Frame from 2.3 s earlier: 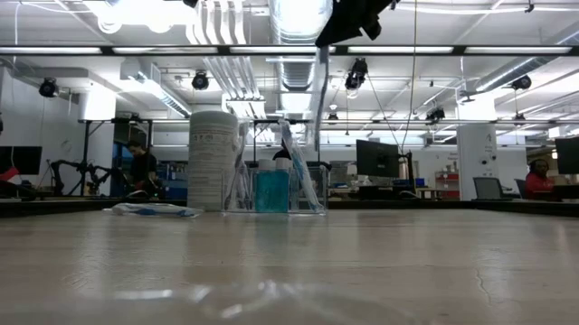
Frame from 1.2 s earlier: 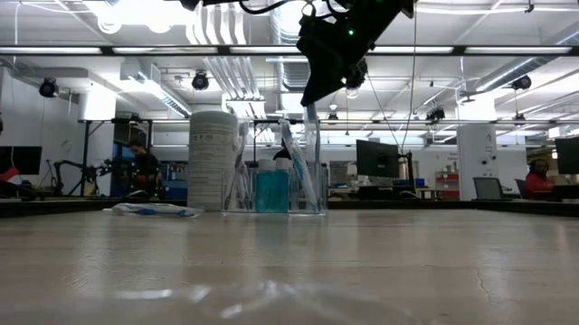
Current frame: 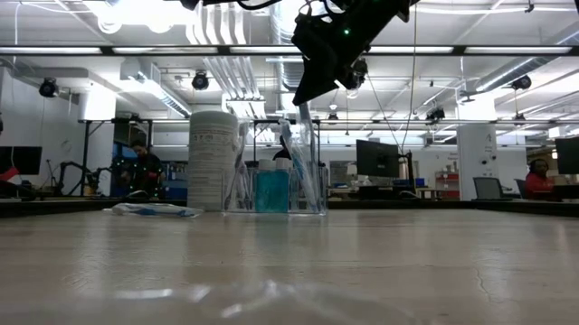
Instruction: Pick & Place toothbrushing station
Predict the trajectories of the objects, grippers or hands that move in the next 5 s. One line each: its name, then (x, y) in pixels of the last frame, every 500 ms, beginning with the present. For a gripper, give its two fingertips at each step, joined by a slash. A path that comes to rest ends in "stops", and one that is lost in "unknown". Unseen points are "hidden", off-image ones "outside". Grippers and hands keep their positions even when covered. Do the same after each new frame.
wrapped gray toothbrush: (309, 157) (309, 154) (303, 146) (301, 144) (307, 156) (325, 161) stops
robot's left gripper: outside outside (250, 2)/outside (250, 2)/outside (250, 3)/outside (250, 3)/outside (251, 3)/outside (250, 3)/outside (250, 3)/outside (250, 3)/outside (249, 10)/(251, 6)
robot's right gripper: (295, 105)/(295, 105) (299, 105)/(299, 105) (293, 92)/(293, 92) (289, 88)/(290, 88) (289, 89)/(293, 91) (279, 66)/(287, 72) (307, 11)/(311, 21) outside outside outside outside

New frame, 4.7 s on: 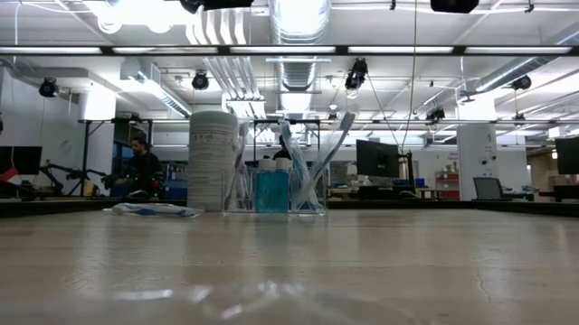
wrapped blue toothbrush: hidden hidden hidden hidden hidden hidden hidden hidden (572, 203) (545, 170) (504, 105)
robot's left gripper: (250, 3)/outside (249, 11)/(251, 6) (249, 11)/(251, 6) (249, 11)/(251, 6) (249, 11)/(251, 6) (248, 11)/(251, 7) (249, 11)/(251, 7) (248, 11)/(251, 7) (248, 12)/(251, 7) (248, 17)/(250, 13) (247, 18)/(250, 15)
robot's right gripper: outside outside outside outside outside outside outside outside outside (505, 165)/(506, 166) (444, 74)/(445, 76)

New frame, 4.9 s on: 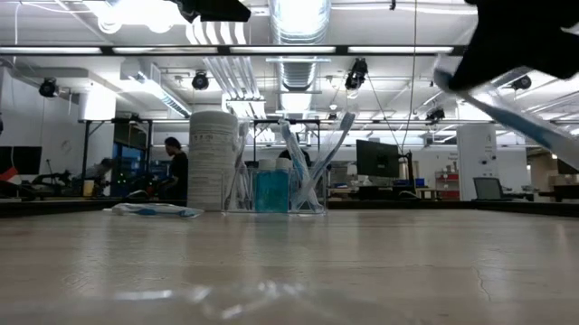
wrapped blue toothbrush: (512, 116) (471, 60) (426, 40) (391, 36) (352, 39) (322, 52) (311, 93) (307, 112) (302, 133) (297, 158) (297, 160)
robot's right gripper: (455, 92)/(456, 93) (416, 12)/(416, 13) outside outside outside (312, 18)/(313, 19) (306, 53)/(307, 54) (308, 71)/(308, 71) (297, 95)/(298, 95) (290, 124)/(291, 125) (286, 114)/(291, 119)

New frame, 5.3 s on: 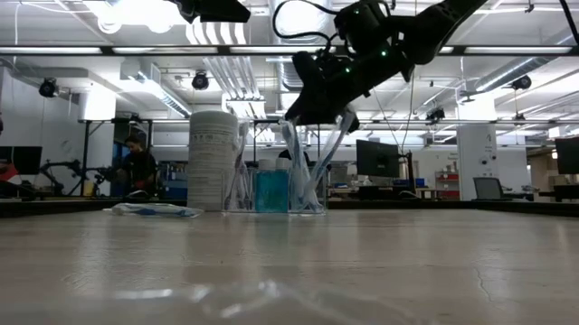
robot's right gripper: (286, 117)/(293, 122) (294, 114)/(301, 120) (312, 80)/(318, 86) (320, 44)/(324, 49) (313, 29)/(317, 38) (311, 12)/(314, 21) (325, 23)/(325, 30) outside outside outside outside

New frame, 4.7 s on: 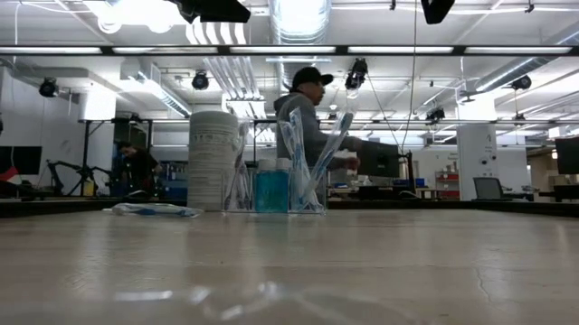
robot's left gripper: (247, 19)/(249, 16) (228, 51)/(227, 49) (209, 60)/(208, 50) (157, 88)/(158, 76) (141, 88)/(138, 80) (141, 94)/(134, 92) (132, 113)/(129, 109) (122, 136)/(119, 131) (143, 147)/(138, 144) (121, 176)/(112, 172) (122, 189)/(105, 187)

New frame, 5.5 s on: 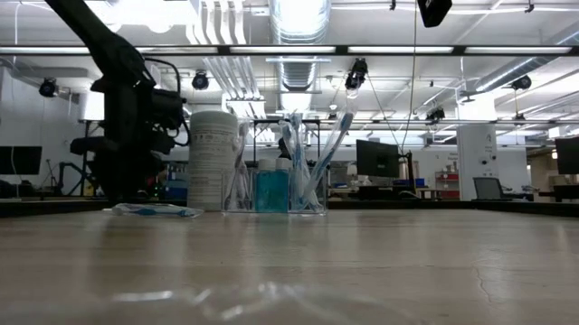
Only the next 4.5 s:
wrapped blue toothbrush: (155, 210) (155, 210) (155, 210) (155, 210) (155, 210) (156, 205) (160, 192) (166, 154) (183, 118) (206, 84)
robot's left gripper: (130, 205)/(115, 204) (127, 214)/(112, 213) (141, 205)/(126, 204) (141, 203)/(127, 203) (123, 214)/(108, 215) (117, 218)/(111, 218) (119, 203)/(116, 203) (126, 162)/(124, 162) (149, 133)/(147, 133) (174, 109)/(172, 107)

